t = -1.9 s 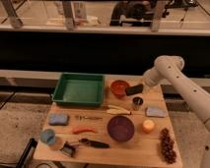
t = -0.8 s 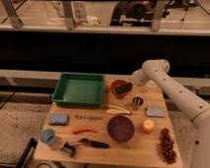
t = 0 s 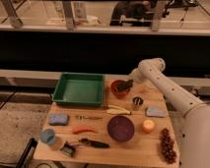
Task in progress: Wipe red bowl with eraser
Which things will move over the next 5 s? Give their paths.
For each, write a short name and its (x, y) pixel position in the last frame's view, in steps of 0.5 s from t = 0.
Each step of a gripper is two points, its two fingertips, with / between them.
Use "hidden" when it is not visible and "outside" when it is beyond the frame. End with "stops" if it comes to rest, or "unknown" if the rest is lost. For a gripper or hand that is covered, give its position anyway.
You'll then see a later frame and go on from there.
black eraser: (125, 86) (126, 86) (125, 85) (123, 84) (121, 84) (119, 83) (120, 84) (122, 86) (125, 87) (129, 87) (128, 85)
robot's right gripper: (130, 80)/(129, 79) (132, 81)/(131, 80) (130, 80)/(129, 79) (128, 78)/(127, 77) (126, 77)/(125, 76) (124, 76)/(123, 75) (124, 78)/(124, 77) (126, 80)/(126, 79) (130, 80)/(130, 79) (134, 80)/(133, 79) (133, 78)/(132, 77)

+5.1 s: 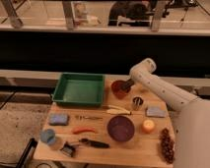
black eraser: (128, 84) (123, 83) (119, 83) (119, 84) (123, 87) (125, 86) (126, 84) (122, 83) (119, 83) (117, 84) (120, 82)
robot's right gripper: (132, 77)/(132, 76) (128, 76)/(128, 75) (124, 75)/(124, 74) (123, 76)/(123, 76) (127, 79)/(126, 78) (132, 79)/(131, 78) (131, 76)/(131, 75) (127, 74)/(127, 74) (123, 75)/(122, 74) (123, 75)/(122, 74) (127, 74)/(126, 73)

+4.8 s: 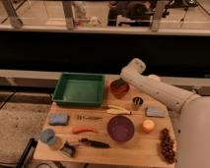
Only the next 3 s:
black eraser: (120, 83) (121, 81) (119, 80) (117, 80) (116, 79) (118, 83) (120, 89)
robot's right gripper: (125, 74)/(125, 73) (127, 74)/(126, 72) (125, 74)/(124, 73) (124, 76)/(122, 72) (126, 81)/(118, 66) (127, 82)/(117, 65) (128, 82)/(118, 65)

